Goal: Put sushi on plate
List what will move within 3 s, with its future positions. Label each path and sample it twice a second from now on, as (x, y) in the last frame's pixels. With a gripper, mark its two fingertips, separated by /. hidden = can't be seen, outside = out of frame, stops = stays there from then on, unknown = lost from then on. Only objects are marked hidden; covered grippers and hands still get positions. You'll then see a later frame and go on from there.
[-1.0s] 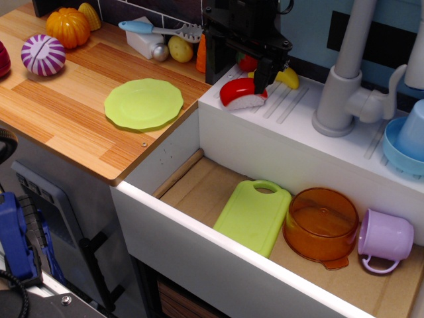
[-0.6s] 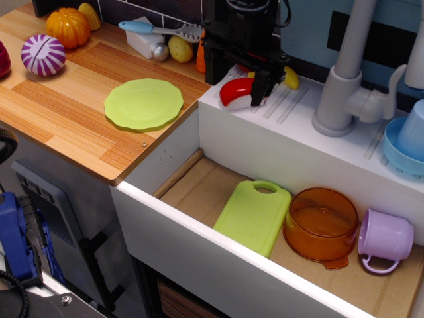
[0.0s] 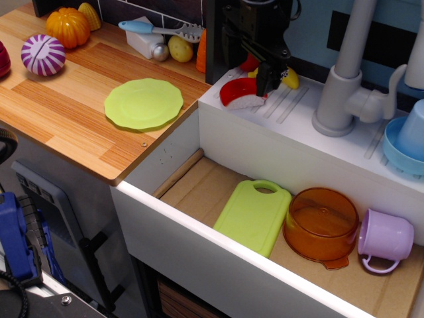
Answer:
red and white toy sushi: (243, 93) (243, 94) (244, 94) (243, 97) (239, 101) (201, 85) (164, 73)
black robot gripper: (231, 68)/(261, 96) (233, 69)/(259, 99) (233, 78)/(258, 108) (230, 91)/(254, 118) (225, 101)/(247, 121) (188, 84)/(210, 106) (151, 71)/(173, 92)

